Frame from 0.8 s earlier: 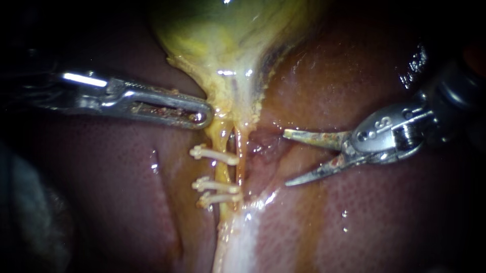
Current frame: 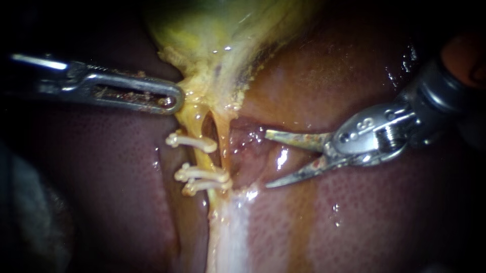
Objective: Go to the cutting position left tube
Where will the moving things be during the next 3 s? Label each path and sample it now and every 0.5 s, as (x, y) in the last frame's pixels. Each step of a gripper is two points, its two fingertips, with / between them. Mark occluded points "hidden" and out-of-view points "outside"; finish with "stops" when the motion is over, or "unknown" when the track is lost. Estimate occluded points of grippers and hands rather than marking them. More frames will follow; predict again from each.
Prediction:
yellow tube with white clips: (205, 158) (205, 158) (205, 158) (202, 158) (197, 159) (194, 159) (185, 160)
right gripper: (266, 134)/(267, 186) (236, 141)/(236, 191) (210, 146)/(208, 193) (183, 146)/(179, 190) (155, 146)/(147, 187) (146, 145)/(138, 186) (136, 146)/(125, 189)

